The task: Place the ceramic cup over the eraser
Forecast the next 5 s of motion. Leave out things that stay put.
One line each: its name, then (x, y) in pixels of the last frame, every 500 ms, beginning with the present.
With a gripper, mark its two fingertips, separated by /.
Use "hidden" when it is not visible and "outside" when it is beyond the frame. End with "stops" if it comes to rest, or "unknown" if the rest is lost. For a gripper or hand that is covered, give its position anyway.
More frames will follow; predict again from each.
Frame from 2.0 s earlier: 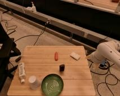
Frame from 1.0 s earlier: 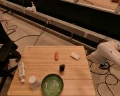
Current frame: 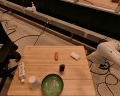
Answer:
robot's right gripper: (93, 69)/(86, 58) (89, 67)/(82, 57) (76, 68)/(70, 57) (71, 70)/(63, 59) (70, 71)/(62, 60) (63, 75)/(55, 65) (52, 84)/(42, 74) (43, 88)/(32, 79) (43, 86)/(33, 76) (40, 85)/(30, 75) (35, 85)/(26, 76)

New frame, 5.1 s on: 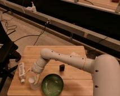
white ceramic cup: (34, 83) (34, 83) (34, 82) (33, 81) (35, 76) (41, 68) (48, 63) (52, 61) (57, 57) (60, 55) (62, 57)
robot's right gripper: (34, 85)/(25, 76) (34, 85)/(25, 77) (35, 85)/(28, 80) (32, 82)/(31, 81) (33, 76)/(32, 75) (42, 66)/(42, 65) (47, 63)/(47, 62) (49, 62)/(48, 61) (53, 56)/(53, 56) (57, 54)/(56, 53) (57, 57)/(57, 56)

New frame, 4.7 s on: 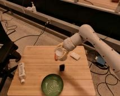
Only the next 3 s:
white ceramic cup: (61, 55) (62, 59) (64, 63) (64, 65) (63, 66) (62, 67) (61, 67)
robot's right gripper: (57, 55)/(57, 54) (58, 58)/(58, 57) (61, 62)/(61, 61) (61, 63)/(60, 62) (59, 65)/(59, 62) (60, 69)/(57, 59) (61, 71)/(56, 59)

